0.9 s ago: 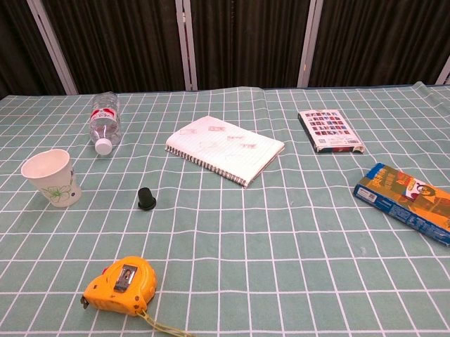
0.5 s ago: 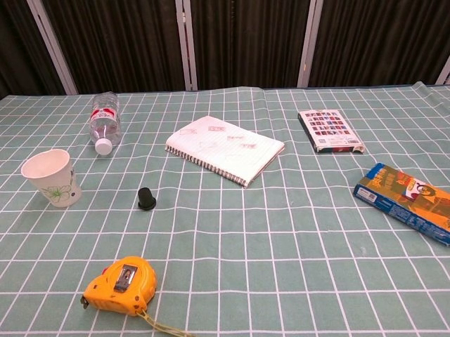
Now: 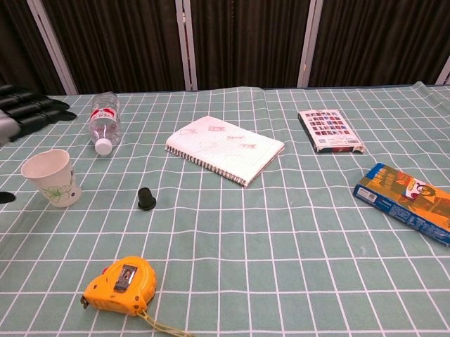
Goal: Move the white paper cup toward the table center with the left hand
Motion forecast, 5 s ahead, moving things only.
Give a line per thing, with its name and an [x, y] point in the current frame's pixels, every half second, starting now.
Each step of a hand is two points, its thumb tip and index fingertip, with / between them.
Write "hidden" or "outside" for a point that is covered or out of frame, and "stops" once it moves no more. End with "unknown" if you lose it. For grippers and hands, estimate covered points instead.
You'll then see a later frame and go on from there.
white paper cup with flower print: [53, 178] [53, 178] [53, 178] [54, 177] [62, 185] [71, 190] [80, 187] [82, 186] [82, 186] [77, 178] [85, 162]
left robot hand: [14, 197]/[76, 117] [51, 195]/[117, 154] [46, 192]/[95, 163] [49, 191]/[73, 161] [57, 198]/[67, 169] [58, 204]/[89, 138] [61, 209]/[109, 159] [74, 209]/[120, 169] [89, 212]/[117, 182] [86, 202]/[97, 178] [98, 170]/[92, 145]

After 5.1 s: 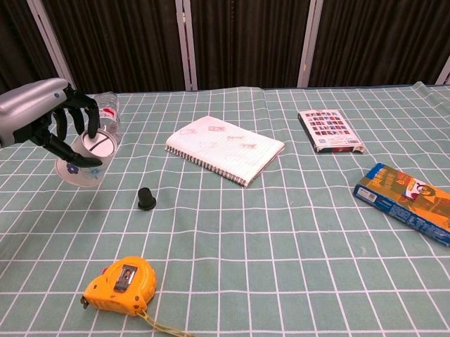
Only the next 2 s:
white paper cup with flower print: [86, 158] [120, 156] [134, 174] [141, 184] [141, 184]
left robot hand: [101, 163]/[91, 137] [122, 146]/[106, 127] [136, 167]/[126, 136] [120, 163]/[120, 102] [84, 134]/[84, 60]

